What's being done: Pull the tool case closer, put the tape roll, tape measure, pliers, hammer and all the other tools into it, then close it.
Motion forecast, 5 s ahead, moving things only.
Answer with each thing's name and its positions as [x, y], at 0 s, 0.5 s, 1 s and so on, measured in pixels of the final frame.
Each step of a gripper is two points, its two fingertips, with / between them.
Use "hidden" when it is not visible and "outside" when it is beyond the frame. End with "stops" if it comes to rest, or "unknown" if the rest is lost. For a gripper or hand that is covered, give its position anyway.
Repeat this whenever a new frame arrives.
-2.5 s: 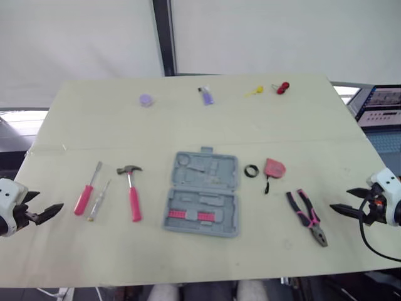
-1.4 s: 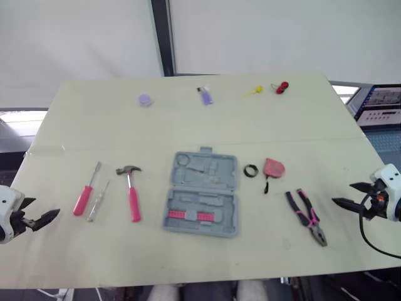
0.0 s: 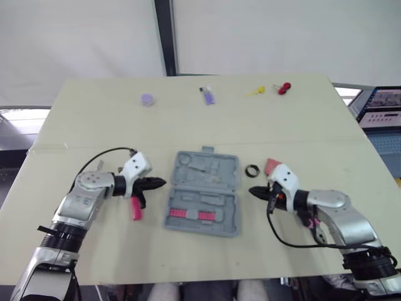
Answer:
gray plastic tool case: [203, 193] [204, 193] [208, 193] [208, 195] [208, 209] [208, 223] [207, 236] [207, 243] [206, 246] stops
left gripper: [167, 182]/[143, 208] [174, 186]/[151, 210] [180, 184]/[157, 209] [180, 187]/[157, 213] [178, 203]/[152, 229] [176, 218]/[147, 246] [174, 232]/[143, 260] [172, 239]/[139, 267] [170, 242]/[137, 270] stops
right gripper: [252, 189]/[248, 191] [244, 188]/[241, 189] [241, 190]/[238, 191] [249, 192]/[246, 194] [246, 205]/[243, 206] [244, 218]/[241, 219] [242, 229]/[239, 230] [241, 235]/[238, 236] [241, 238]/[238, 239] [242, 239]/[238, 240] [242, 241]/[239, 242]

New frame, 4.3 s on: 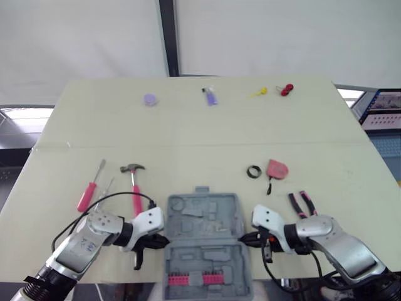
left gripper: [170, 242]/[137, 270] [171, 243]/[138, 271] [164, 238]/[135, 265] [126, 214]/[118, 233] [88, 189]/[101, 200] [54, 184]/[69, 187] [54, 181]/[62, 184] [166, 150]/[180, 173] [211, 165]/[220, 193] [211, 167]/[221, 195] [209, 169]/[221, 196]
right gripper: [241, 238]/[238, 240] [242, 240]/[239, 242] [251, 237]/[247, 239] [293, 213]/[282, 218] [335, 190]/[318, 196] [362, 182]/[340, 188] [356, 181]/[333, 186] [277, 166]/[265, 178] [256, 168]/[250, 176] [253, 169]/[248, 176] [251, 169]/[246, 176]

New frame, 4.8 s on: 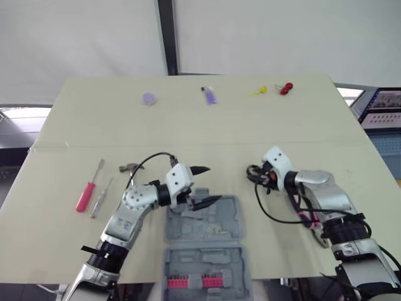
black tape roll: [254, 171] [252, 169] [251, 166] [237, 172] [204, 189] [178, 203] [177, 204] [176, 205] [176, 206] [176, 205] [177, 202]
left gripper: [211, 169]/[222, 196] [206, 169]/[218, 195] [202, 169]/[214, 195] [189, 177]/[203, 201] [163, 195]/[182, 217] [141, 209]/[165, 229] [140, 209]/[164, 229] stops
right gripper: [252, 169]/[247, 177] [250, 168]/[246, 174] [248, 167]/[245, 171] [234, 173]/[231, 177] [201, 192]/[198, 195] [174, 207]/[172, 210] [174, 208]/[171, 211] [173, 210]/[171, 213] [173, 210]/[171, 214] [173, 207]/[171, 216] [173, 199]/[169, 223]

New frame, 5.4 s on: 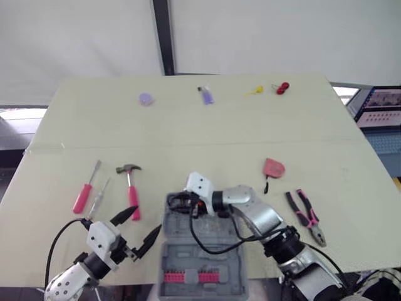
left gripper: [138, 206]/[162, 224] [139, 204]/[163, 222] [140, 203]/[164, 221] [140, 202]/[163, 221] [142, 198]/[164, 215] [75, 204]/[88, 211] [8, 210]/[13, 206] [90, 173]/[106, 184] [142, 160]/[160, 180] [174, 162]/[187, 188] [206, 165]/[214, 195]
right gripper: [171, 197]/[169, 208] [172, 195]/[169, 206] [172, 196]/[169, 206] [172, 198]/[169, 208] [175, 186]/[174, 199] [272, 184]/[258, 192] [369, 183]/[341, 185] [323, 175]/[300, 181] [296, 175]/[277, 181] [280, 180]/[267, 185] [264, 185]/[257, 189]

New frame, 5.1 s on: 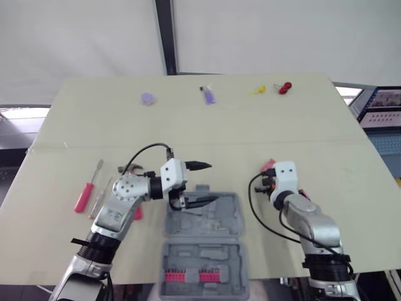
pink tape measure: [272, 169] [269, 196] [270, 219] [271, 241] [271, 241] [272, 242] [272, 242] [268, 233] [253, 209] [240, 203] [232, 200]
left gripper: [212, 166]/[219, 197] [209, 192]/[208, 226] [208, 205]/[205, 240] [209, 214]/[204, 250] [210, 214]/[207, 252] [212, 217]/[210, 255] [215, 213]/[213, 251] [213, 208]/[212, 245] [200, 194]/[205, 228] [191, 195]/[199, 228] [187, 196]/[195, 228]
right gripper: [261, 186]/[255, 189] [272, 213]/[268, 215] [272, 239]/[268, 243] [269, 265]/[266, 271] [280, 232]/[281, 261] [273, 223]/[277, 255] [266, 225]/[269, 255] [264, 220]/[264, 245] [251, 196]/[250, 222] [236, 193]/[235, 214] [227, 191]/[226, 211]

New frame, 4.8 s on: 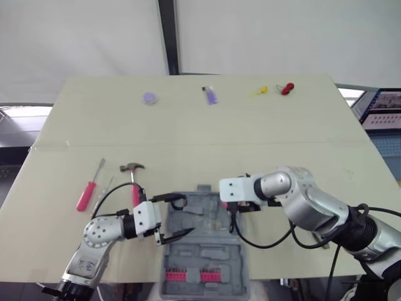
pink tape measure: [232, 200] hidden hidden hidden hidden hidden [226, 205] stops
left gripper: [186, 196]/[195, 228] [188, 196]/[196, 228] [189, 196]/[198, 228] [191, 196]/[199, 228] [192, 197]/[200, 229] [193, 197]/[201, 231] [194, 198]/[202, 231] [195, 197]/[203, 230] [195, 197]/[203, 230] [194, 197]/[202, 230] [177, 185]/[189, 214]
right gripper: [227, 191]/[226, 210] [226, 191]/[225, 212] [224, 192]/[224, 214] [222, 193]/[222, 216] [221, 190]/[223, 216] [220, 188]/[223, 215] [219, 187]/[223, 213] [219, 192]/[222, 209] [221, 196]/[221, 206] [224, 197]/[222, 207] [244, 186]/[239, 198]

